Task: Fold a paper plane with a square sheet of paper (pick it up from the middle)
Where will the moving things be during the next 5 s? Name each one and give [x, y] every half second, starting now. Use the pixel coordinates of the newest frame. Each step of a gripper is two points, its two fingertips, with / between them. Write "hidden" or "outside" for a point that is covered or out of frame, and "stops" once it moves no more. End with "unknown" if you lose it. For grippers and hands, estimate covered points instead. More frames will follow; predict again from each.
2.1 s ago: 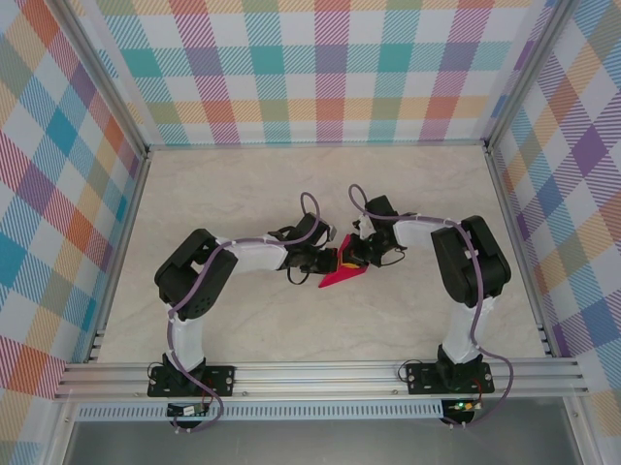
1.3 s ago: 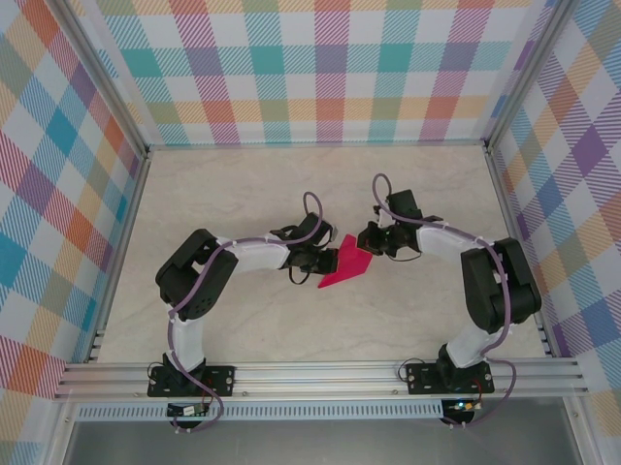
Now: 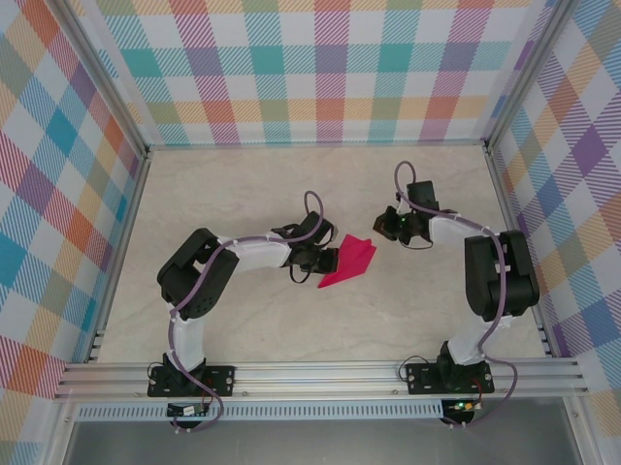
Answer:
robot's left gripper: [332, 268]/[332, 268] [332, 268]/[332, 268] [330, 265]/[332, 265] [344, 266]/[345, 266] [338, 272]/[339, 272] [339, 271]/[340, 271] [340, 270]/[341, 270] [337, 271]/[337, 271] [335, 275]/[335, 275] [329, 280]/[330, 280] [327, 279]/[327, 279]
robot's right gripper: [373, 228]/[374, 229] [345, 251]/[346, 251] [346, 256]/[347, 256] stops

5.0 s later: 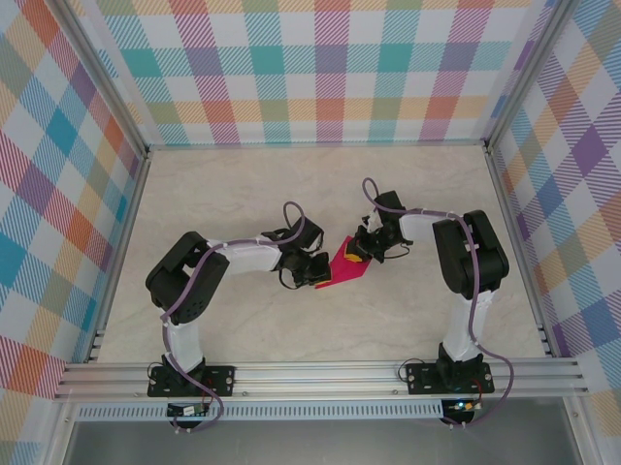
robot's left gripper: [327, 279]/[327, 279] [327, 279]/[327, 279] [327, 280]/[327, 279] [327, 279]/[327, 279] [333, 267]/[333, 267] [326, 276]/[327, 276] [324, 278]/[324, 278] [327, 277]/[327, 277] [324, 280]/[324, 280] [319, 283]/[320, 283] [304, 293]/[304, 293]
robot's right gripper: [345, 257]/[346, 258] [345, 257]/[346, 257] [337, 256]/[338, 257] [335, 266]/[335, 266] stops

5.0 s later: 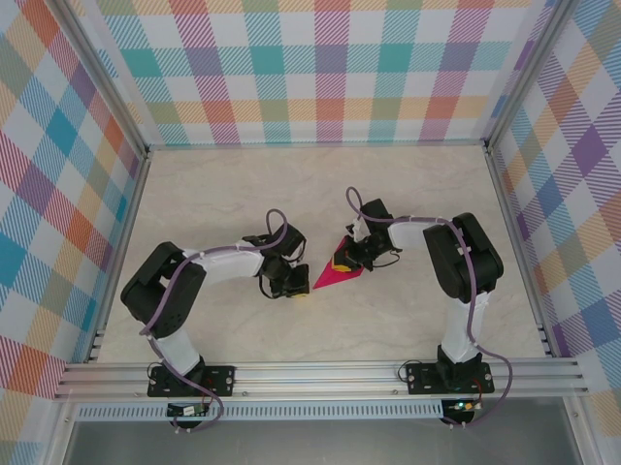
red folded paper: [345, 263] [339, 263] [338, 262] [337, 262] [337, 262] [337, 262] [334, 264] [333, 264] [333, 263] [331, 260] [328, 223]
robot's left gripper: [305, 293]/[305, 293] [316, 274]/[316, 273] [315, 278]/[316, 277] [315, 277]/[315, 277] [313, 279]/[313, 279] [312, 279]/[312, 279] [312, 268]/[320, 266] [280, 235]/[311, 225] [271, 235]/[300, 221] [273, 234]/[299, 218] [284, 233]/[302, 212]
robot's right gripper: [334, 267]/[334, 267] [326, 267]/[326, 267] [326, 265]/[327, 266] [321, 270]/[322, 270] [330, 262]/[331, 262] [357, 242]/[357, 242] [367, 221]/[376, 229] [338, 244]/[349, 255] [333, 253]/[341, 263] [327, 250]/[329, 253] [328, 199]/[328, 200]

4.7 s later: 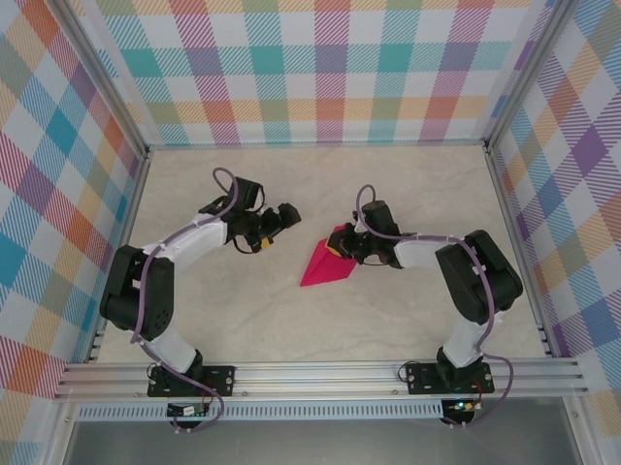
red folded paper: [331, 259] [325, 193] [325, 197] [322, 203] [318, 208] [314, 212] [304, 210] [295, 224] [300, 240] [302, 246] [302, 246]
robot's left gripper: [273, 240]/[297, 222] [293, 226]/[305, 205] [296, 219]/[307, 199] [293, 221]/[304, 200] [308, 224]/[316, 209] [311, 217]/[314, 210] [302, 217]/[303, 216] [282, 229]/[283, 230] [299, 245]/[307, 248] [286, 225]/[311, 218] [245, 248]/[272, 229]
robot's right gripper: [326, 244]/[327, 245] [326, 183]/[327, 184] [323, 191]/[324, 192] [323, 193]/[324, 195] [317, 199]/[317, 201] [316, 198]/[317, 201] [325, 199]/[335, 215] [362, 217]/[383, 233] [385, 230]/[406, 248] [358, 234]/[374, 244] [292, 250]/[302, 252]

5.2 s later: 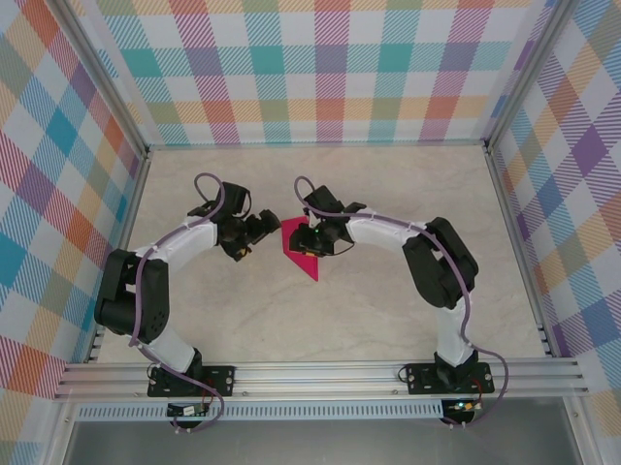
red folded paper: [302, 246] [310, 249] [318, 253] [322, 254] stops
robot's left gripper: [251, 249]/[275, 229] [259, 246]/[282, 226] [287, 262]/[299, 250] [300, 263]/[308, 255] [310, 260]/[313, 257] [317, 256]/[317, 256] [317, 252]/[317, 251] [317, 252]/[318, 252] [317, 251]/[317, 251] [295, 238]/[304, 228] [283, 248]/[290, 238]
robot's right gripper: [293, 249]/[303, 251] [306, 251]/[315, 253] [319, 257]/[328, 259] [321, 255]/[328, 258] [322, 252]/[330, 256] [324, 253]/[346, 249] [321, 268]/[337, 253] [318, 268]/[328, 255] [321, 259]/[326, 254] [320, 261]/[321, 260] [323, 260]/[324, 260]

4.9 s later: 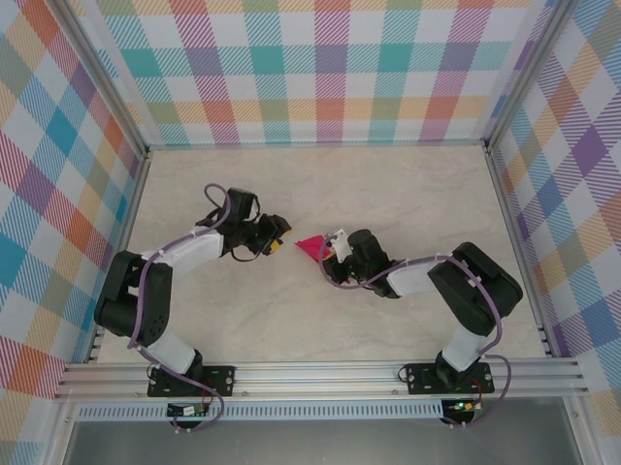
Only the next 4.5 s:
robot's left gripper: [282, 242]/[291, 231] [305, 255]/[309, 251] [316, 254]/[319, 252] [319, 255]/[321, 253] [322, 256]/[324, 254] [324, 257]/[326, 255] [326, 260]/[328, 259] stops
robot's right gripper: [323, 261]/[323, 261] [326, 257]/[328, 257] [328, 261]/[329, 261] [331, 263]/[331, 263] [332, 263]/[333, 264] [331, 263]/[332, 263] [331, 264]/[332, 265] [330, 264]/[332, 265] [329, 264]/[332, 265] [333, 266]/[338, 268]

